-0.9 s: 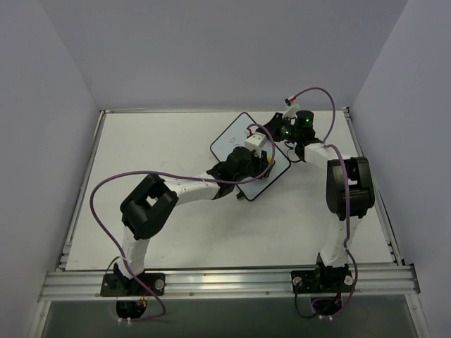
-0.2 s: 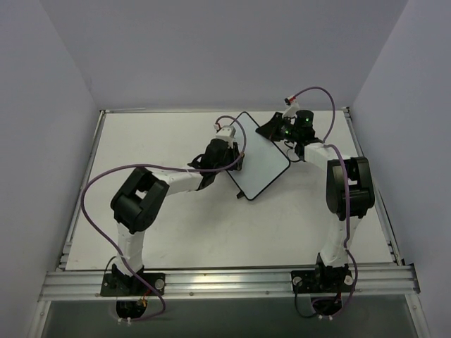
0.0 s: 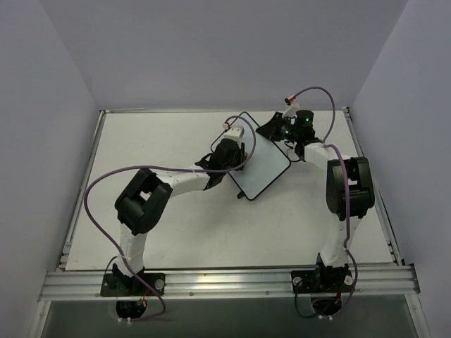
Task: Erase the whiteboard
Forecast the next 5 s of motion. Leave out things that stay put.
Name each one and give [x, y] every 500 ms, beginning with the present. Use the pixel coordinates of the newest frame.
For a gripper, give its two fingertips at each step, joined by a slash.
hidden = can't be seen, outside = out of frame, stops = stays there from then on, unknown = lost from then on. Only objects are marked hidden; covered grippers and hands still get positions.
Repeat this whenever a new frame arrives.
yellow bone-shaped eraser: [243, 161] [254, 160] [237, 147] [226, 146] [242, 148] [264, 163] [256, 171] [232, 170] [220, 162] [208, 153] [179, 157]
robot's left gripper: [240, 159]/[246, 160] [266, 163]/[272, 165] [233, 145]/[239, 145] [219, 145]/[225, 145] [240, 144]/[245, 145] [265, 159]/[270, 162] [257, 169]/[263, 172] [228, 167]/[233, 168] [217, 159]/[223, 159] [204, 151]/[210, 150] [180, 152]/[186, 150]
robot's right gripper: [256, 131]/[258, 131] [256, 131]/[258, 131] [256, 131]/[258, 131] [255, 130]/[257, 131] [255, 131]/[257, 131] [255, 131]/[257, 131] [255, 131]/[257, 131] [253, 130]/[255, 130] [250, 132]/[258, 132] [252, 132]/[264, 133] [265, 128]/[278, 132]

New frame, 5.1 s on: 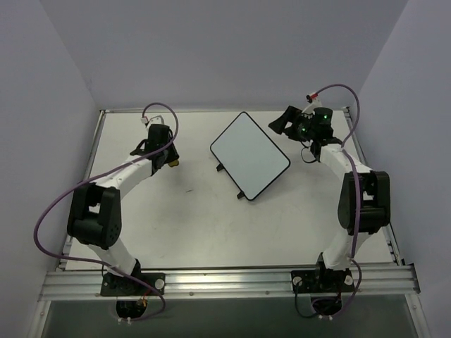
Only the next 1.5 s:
yellow bone-shaped eraser: [171, 158] [158, 170] [156, 173] [156, 173]
robot's left gripper: [169, 156]/[176, 154] [152, 169]/[163, 164] [147, 170]/[166, 162] [163, 133]/[187, 129]
robot's right gripper: [269, 125]/[283, 130] [281, 121]/[298, 129] [283, 122]/[304, 131] [290, 111]/[315, 118]

